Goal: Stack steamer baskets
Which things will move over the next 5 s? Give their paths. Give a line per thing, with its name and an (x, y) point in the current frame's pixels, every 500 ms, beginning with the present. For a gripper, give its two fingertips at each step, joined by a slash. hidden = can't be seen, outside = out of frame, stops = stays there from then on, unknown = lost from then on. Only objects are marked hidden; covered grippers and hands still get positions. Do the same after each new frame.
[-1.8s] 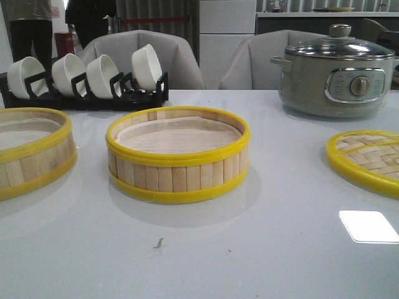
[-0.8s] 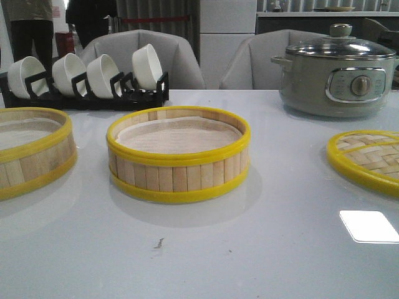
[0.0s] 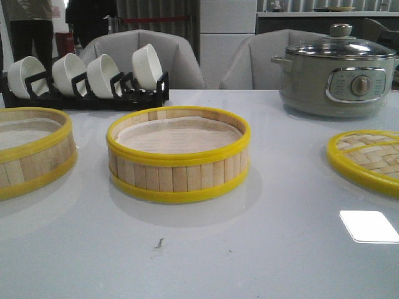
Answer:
bamboo steamer basket with yellow rims: (5, 154) (5, 154) (5, 154) (5, 154) (5, 154) (7, 147) (26, 129) (115, 90) (169, 103) (172, 108) (171, 113)
robot's left gripper: outside outside (14, 77)/(42, 79) (51, 119)/(74, 121) (64, 135)/(86, 137) (66, 156)/(81, 158) (89, 122)/(97, 122) (190, 91)/(198, 91) (233, 104)/(242, 106) (231, 133)/(240, 135) (234, 131)/(242, 133)

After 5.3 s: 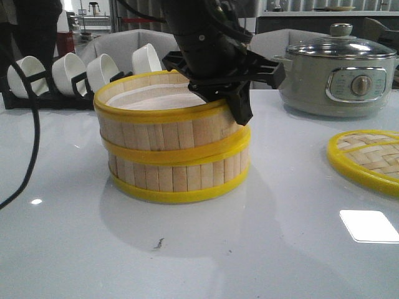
robot's left gripper: (235, 129)/(243, 131) (236, 129)/(244, 131) (236, 128)/(245, 130) (237, 127)/(246, 129) (238, 127)/(246, 129) (236, 125)/(251, 128) (232, 114)/(251, 118) (214, 16)/(231, 15) outside outside outside

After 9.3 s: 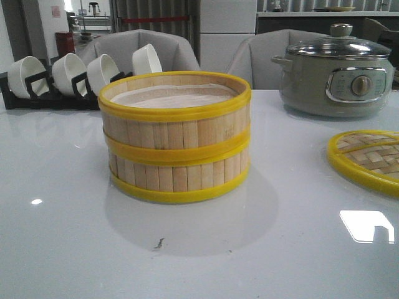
woven steamer lid with yellow rim: (398, 164) (398, 164) (398, 164) (398, 164) (398, 164) (398, 164) (398, 164) (398, 164) (398, 164) (396, 160) (376, 130)

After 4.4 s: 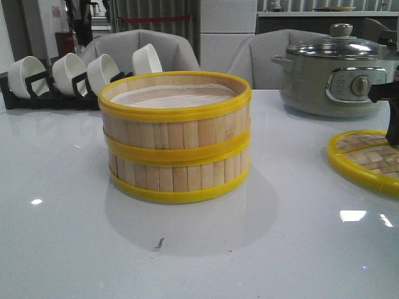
woven steamer lid with yellow rim: (398, 164) (379, 134) (359, 104) (322, 75) (219, 58) (180, 72) (176, 80) (177, 86) stops
robot's right gripper: outside outside outside (336, 75)/(350, 76) (233, 60)/(246, 61) (197, 73)/(210, 74) (195, 79)/(207, 80) (193, 85)/(206, 86) (193, 87)/(205, 88) (191, 89)/(208, 89) (195, 41)/(213, 42)

